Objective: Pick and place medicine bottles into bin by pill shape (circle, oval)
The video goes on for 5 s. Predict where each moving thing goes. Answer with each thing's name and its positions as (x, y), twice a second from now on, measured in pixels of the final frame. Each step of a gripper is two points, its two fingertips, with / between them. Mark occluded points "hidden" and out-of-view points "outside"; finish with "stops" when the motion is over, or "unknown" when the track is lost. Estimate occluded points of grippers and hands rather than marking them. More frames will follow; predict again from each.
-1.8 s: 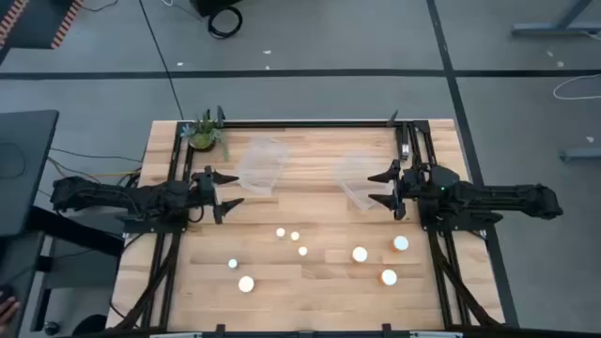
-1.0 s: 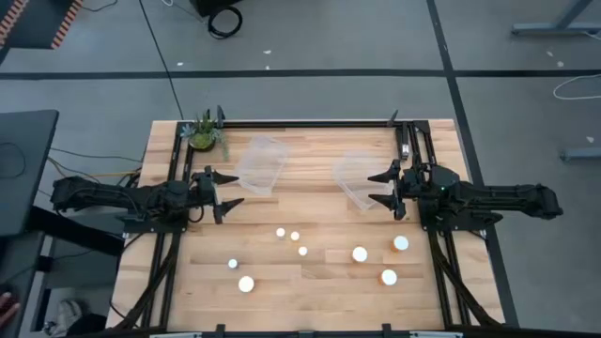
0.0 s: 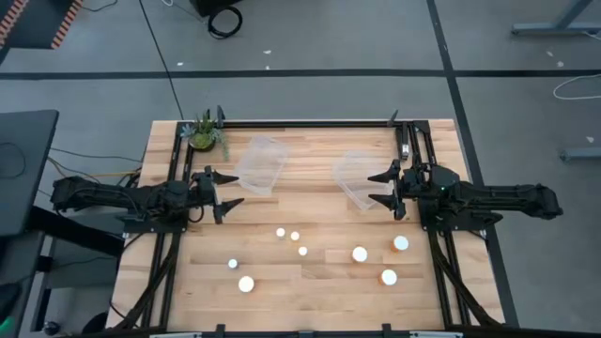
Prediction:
robot's right gripper: (368, 195)/(367, 179) (368, 195)/(367, 179) (368, 195)/(367, 179) (368, 195)/(367, 179) (368, 195)/(367, 179) (368, 195)/(367, 179) (370, 194)/(366, 182) (362, 199)/(361, 188) (355, 216)/(356, 203) (348, 237)/(351, 221) (342, 255)/(346, 239)

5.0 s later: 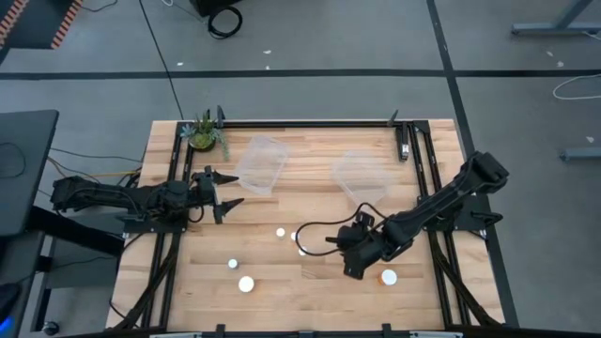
robot's right gripper: (342, 255)/(346, 239) (351, 254)/(357, 239) (370, 260)/(375, 243) (371, 256)/(377, 238) (365, 269)/(369, 250) (356, 265)/(361, 245) (357, 264)/(360, 248) (350, 243)/(353, 228) (342, 205)/(345, 191) (350, 177)/(354, 164) (356, 170)/(362, 159)

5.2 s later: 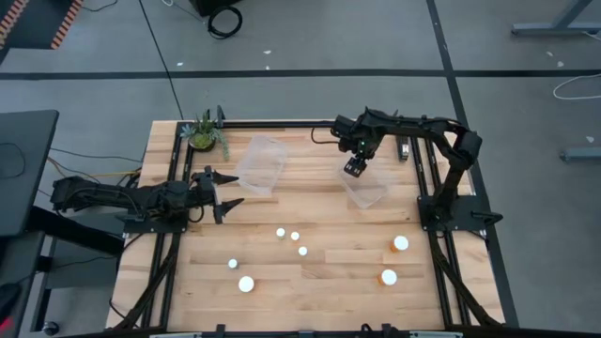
robot's right gripper: (358, 169)/(365, 159) (357, 169)/(364, 159) (357, 167)/(365, 154) (348, 167)/(356, 153) (340, 203)/(345, 186) (354, 247)/(358, 228) (377, 250)/(382, 232) (388, 244)/(397, 228) (392, 248)/(402, 230) (396, 252)/(406, 236) (400, 254)/(407, 241)

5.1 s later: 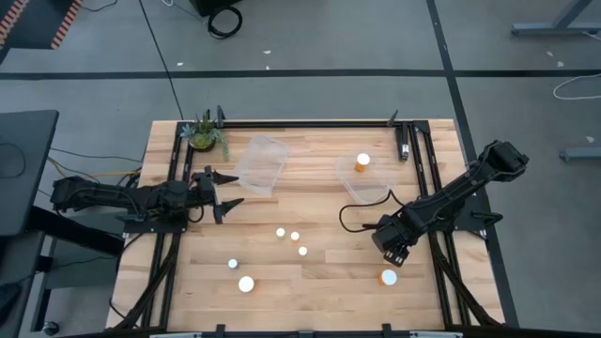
robot's right gripper: (400, 253)/(406, 241) (394, 242)/(401, 230) (380, 213)/(388, 201) (372, 185)/(380, 174) (372, 184)/(379, 173) (379, 191)/(385, 180) (377, 192)/(385, 179) (364, 189)/(372, 174) (346, 218)/(350, 201) (349, 268)/(354, 250) (370, 286)/(377, 269)

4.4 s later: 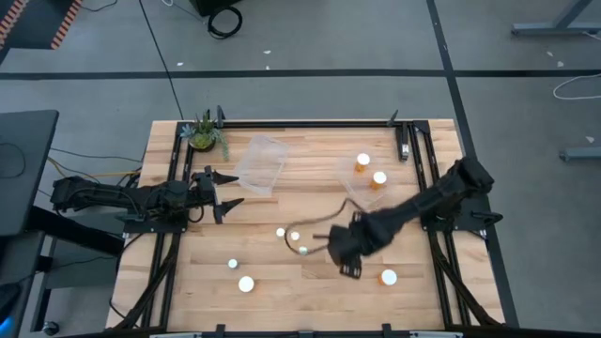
robot's right gripper: (346, 260)/(351, 241) (366, 284)/(372, 266) (394, 299)/(404, 282) (397, 293)/(407, 278) (384, 285)/(392, 269) (386, 285)/(392, 271) (392, 261)/(397, 248) (374, 227)/(379, 214) (367, 206)/(371, 194) (364, 192)/(369, 181) (363, 192)/(368, 182)

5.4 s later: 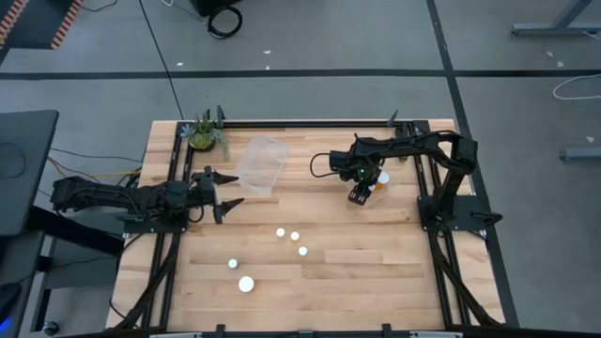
robot's left gripper: (239, 179)/(244, 198) (239, 179)/(244, 198) (239, 179)/(244, 198) (239, 179)/(244, 198) (239, 179)/(244, 198) (239, 177)/(242, 193) (242, 186)/(243, 205) (238, 198)/(238, 216) (232, 219)/(232, 237) (224, 242)/(224, 261) (223, 252)/(223, 270)
robot's right gripper: (365, 196)/(371, 185) (364, 195)/(370, 183) (345, 186)/(351, 174) (318, 211)/(318, 196) (321, 218)/(319, 201) (332, 205)/(331, 186) (327, 191)/(327, 172) (316, 159)/(319, 140) (317, 158)/(321, 139) (316, 142)/(321, 124) (315, 141)/(321, 123)

